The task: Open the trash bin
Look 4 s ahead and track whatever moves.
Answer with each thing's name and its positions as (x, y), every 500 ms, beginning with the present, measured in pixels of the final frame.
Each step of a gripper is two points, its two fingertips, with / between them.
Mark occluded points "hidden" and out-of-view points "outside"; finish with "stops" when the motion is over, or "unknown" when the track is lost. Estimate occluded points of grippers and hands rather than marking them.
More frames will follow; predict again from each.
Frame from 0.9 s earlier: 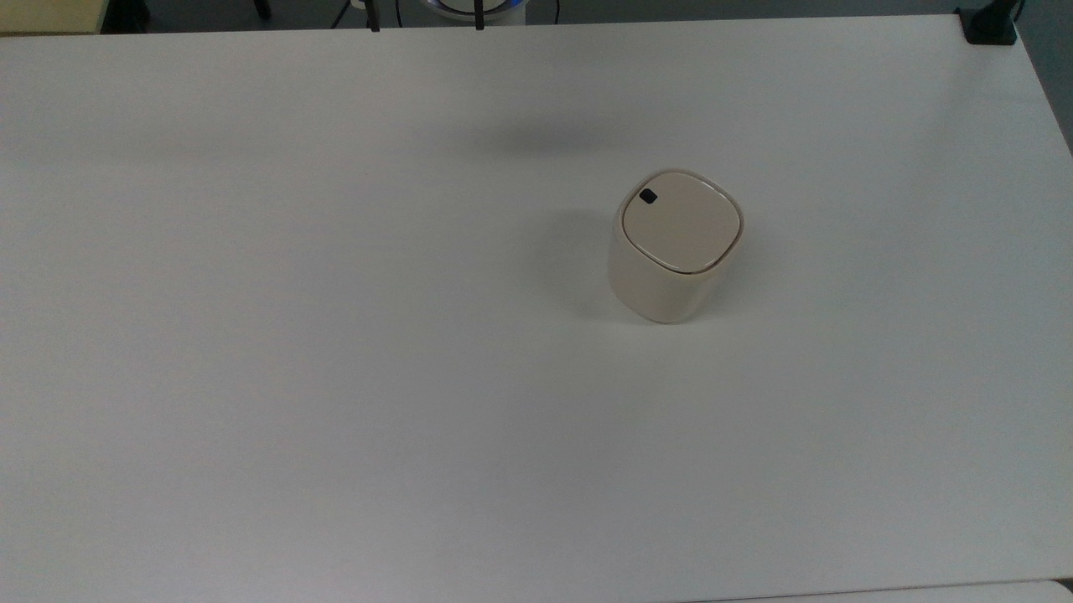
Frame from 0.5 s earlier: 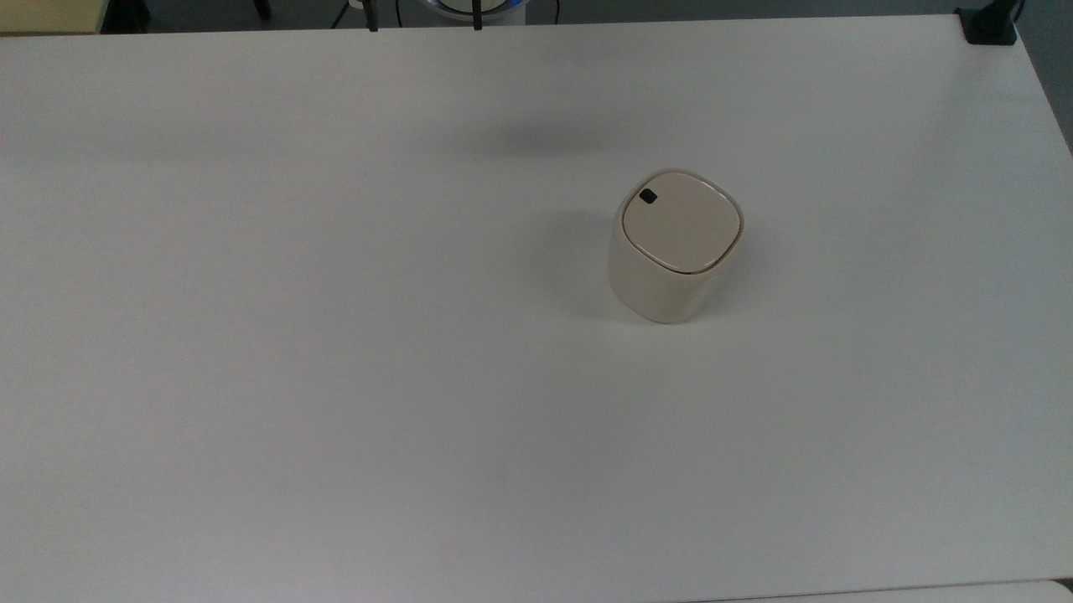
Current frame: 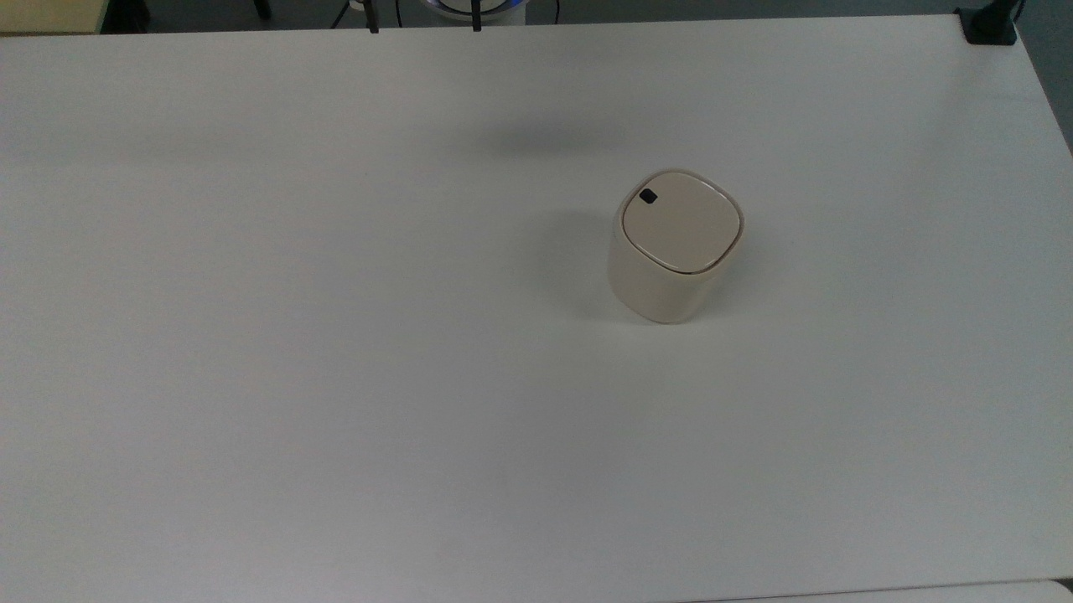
gripper: (384, 31)/(475, 30) (421, 43)/(442, 42) (458, 72)/(459, 72) (579, 137)/(580, 137) (656, 198)/(656, 198) (667, 213)/(668, 213) (632, 176)/(633, 176) (487, 100)/(490, 100) (420, 53)/(451, 54)

